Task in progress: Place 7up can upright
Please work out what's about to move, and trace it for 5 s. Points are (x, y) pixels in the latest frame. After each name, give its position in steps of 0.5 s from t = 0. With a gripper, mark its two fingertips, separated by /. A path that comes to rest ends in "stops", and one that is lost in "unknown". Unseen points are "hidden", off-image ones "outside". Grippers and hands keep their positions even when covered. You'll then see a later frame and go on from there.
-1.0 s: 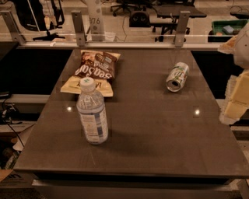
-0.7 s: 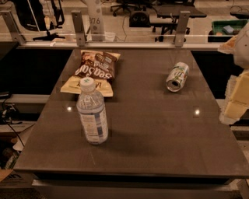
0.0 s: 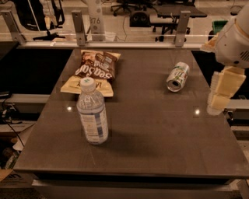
green and silver 7up can: (178, 77) (178, 77) (178, 77) (178, 77) (178, 77) (178, 77) (178, 77) (178, 76) (177, 73) (176, 66) (172, 63)
robot gripper with yellow fingers: (201, 48)/(212, 112) (189, 44)/(205, 104) (178, 44)/(203, 98) (169, 47)/(202, 93) (159, 50)/(202, 87) (159, 62)/(200, 90) (158, 73)/(198, 93) (164, 77)/(187, 89) (164, 74)/(183, 86) (164, 63)/(181, 79) (160, 57)/(173, 74)

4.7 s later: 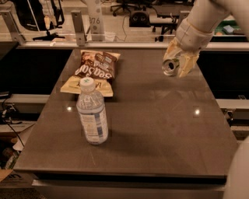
green and silver 7up can: (175, 64) (170, 63) (165, 61) (160, 62) (156, 62) (156, 66) (154, 70) (153, 75) (151, 80) (151, 83) (151, 84)
robot gripper with yellow fingers: (164, 60)/(180, 76) (158, 56)/(169, 72) (153, 51)/(159, 69) (151, 51)/(154, 66) (149, 51)/(150, 63) (152, 52)/(150, 66) (153, 57)/(149, 71) (153, 61)/(148, 76) (152, 66)/(147, 81) (152, 69)/(147, 84) (152, 70)/(146, 85)

